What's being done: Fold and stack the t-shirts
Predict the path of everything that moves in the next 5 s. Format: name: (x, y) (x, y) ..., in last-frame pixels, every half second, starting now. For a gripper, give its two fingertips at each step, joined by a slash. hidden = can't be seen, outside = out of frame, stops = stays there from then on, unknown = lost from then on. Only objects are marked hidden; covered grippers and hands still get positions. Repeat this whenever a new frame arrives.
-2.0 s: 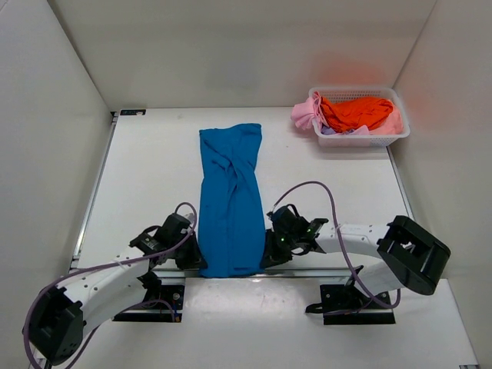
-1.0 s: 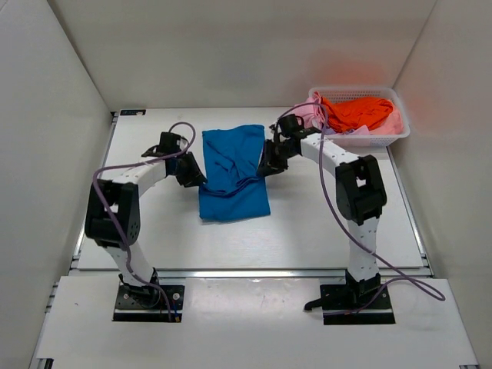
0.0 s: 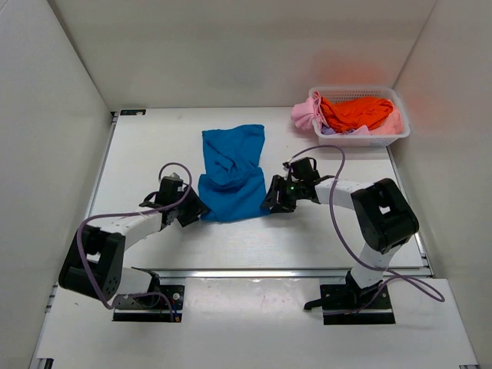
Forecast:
blue t-shirt: (234, 174) (240, 179) (244, 187) (247, 185) (249, 171) stops
robot's left gripper: (198, 218)/(209, 210) (203, 210)/(203, 210) (206, 225)/(206, 225) (212, 184)/(212, 184) (213, 150)/(221, 141) (216, 175)/(219, 172) (224, 190)/(224, 190) stops
robot's right gripper: (261, 207)/(271, 211) (266, 215)/(268, 216) (273, 238)/(275, 239) (282, 193)/(284, 195) (283, 152)/(295, 159) (280, 180)/(286, 183) (274, 183)/(276, 185) (280, 160)/(282, 161) (282, 191)/(289, 192) (274, 201)/(278, 201) (270, 192)/(275, 192)

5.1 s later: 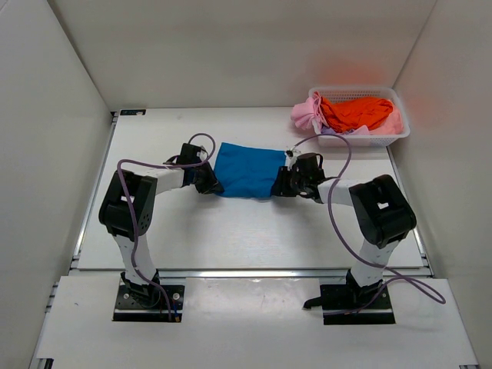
blue t-shirt: (249, 171) (251, 174) (254, 178) (251, 179) (249, 180) (243, 179) (242, 179) (242, 179) (234, 175) (214, 166) (185, 142)
robot's left gripper: (221, 190)/(222, 190) (221, 190)/(221, 190) (219, 191)/(223, 189) (228, 155)/(231, 154) (240, 158)/(241, 157) (223, 162)/(231, 156) (197, 170)/(214, 163) (206, 183)/(225, 180) (215, 182)/(215, 182) (189, 166)/(189, 166) (168, 144)/(168, 144)
robot's right gripper: (269, 192)/(274, 192) (274, 196)/(276, 196) (279, 209)/(285, 210) (287, 185)/(289, 186) (266, 201)/(268, 202) (273, 190)/(276, 191) (274, 188)/(283, 190) (279, 196)/(288, 199) (286, 185)/(295, 188) (291, 179)/(299, 182) (295, 180)/(303, 182)

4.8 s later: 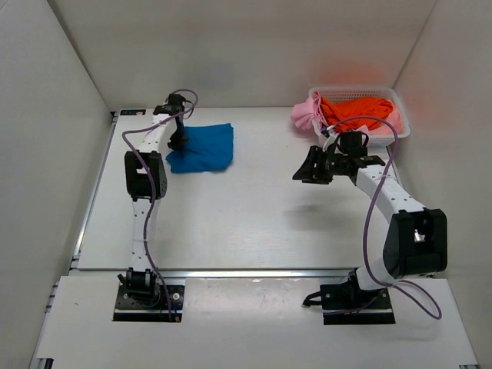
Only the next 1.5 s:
blue t-shirt: (201, 148) (165, 135) (151, 127) (145, 126)
robot's left gripper: (178, 151)/(178, 151) (142, 139)/(142, 139) (128, 131)/(128, 131) (113, 126)/(119, 124)

